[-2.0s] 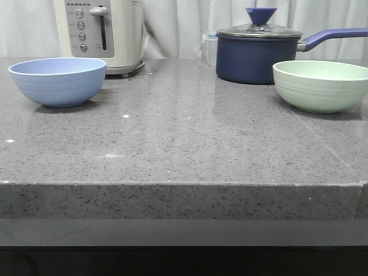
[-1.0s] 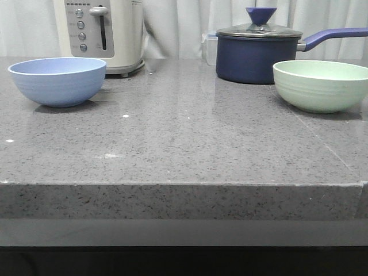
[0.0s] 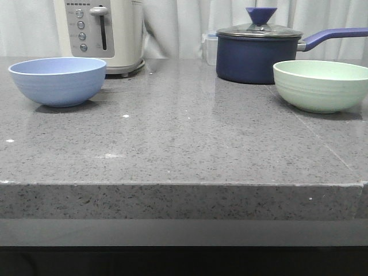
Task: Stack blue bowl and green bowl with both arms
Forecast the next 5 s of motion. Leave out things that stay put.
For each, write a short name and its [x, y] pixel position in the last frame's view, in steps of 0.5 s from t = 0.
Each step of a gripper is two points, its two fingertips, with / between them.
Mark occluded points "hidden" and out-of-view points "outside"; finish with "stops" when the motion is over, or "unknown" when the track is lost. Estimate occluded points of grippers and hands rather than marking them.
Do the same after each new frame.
green bowl: [323, 86] [323, 86] [323, 86] [323, 86] [323, 86] [323, 86] [322, 84] [262, 71] [193, 81] [194, 87] [194, 87]
right gripper: outside outside outside outside [347, 67]/[367, 68] [350, 82]/[362, 84] [349, 85]/[358, 86] [286, 70]/[294, 71] [219, 79]/[228, 79] [216, 79]/[235, 79] outside

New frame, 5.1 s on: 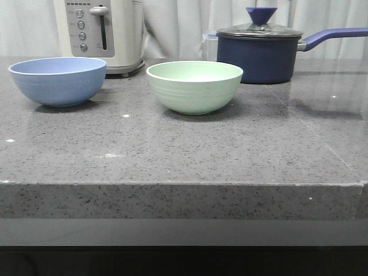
blue bowl: [58, 82] [58, 82] [58, 82] [58, 82] [58, 82] [58, 82] [58, 82] [58, 82] [63, 72] [76, 47] [89, 22]
left gripper: outside outside outside outside outside outside outside outside [37, 52]/[8, 55] [50, 34]/[31, 37] [63, 15]/[54, 18]
right gripper: outside [308, 53]/[332, 50] [279, 65]/[286, 71] [270, 75]/[277, 81] [261, 85]/[267, 91] [254, 93]/[260, 99] stops

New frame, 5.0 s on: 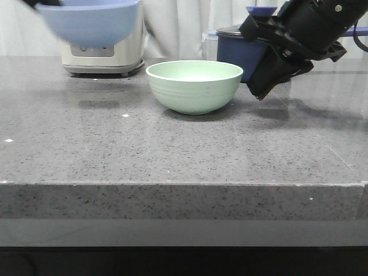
blue bowl: [90, 21] [176, 42] [194, 51] [193, 58] [193, 65] stops
left gripper: [63, 15]/[54, 18] [151, 36]/[141, 39] [171, 43]/[158, 47] [173, 48]/[155, 51] [175, 52]/[152, 55] outside outside outside outside outside outside

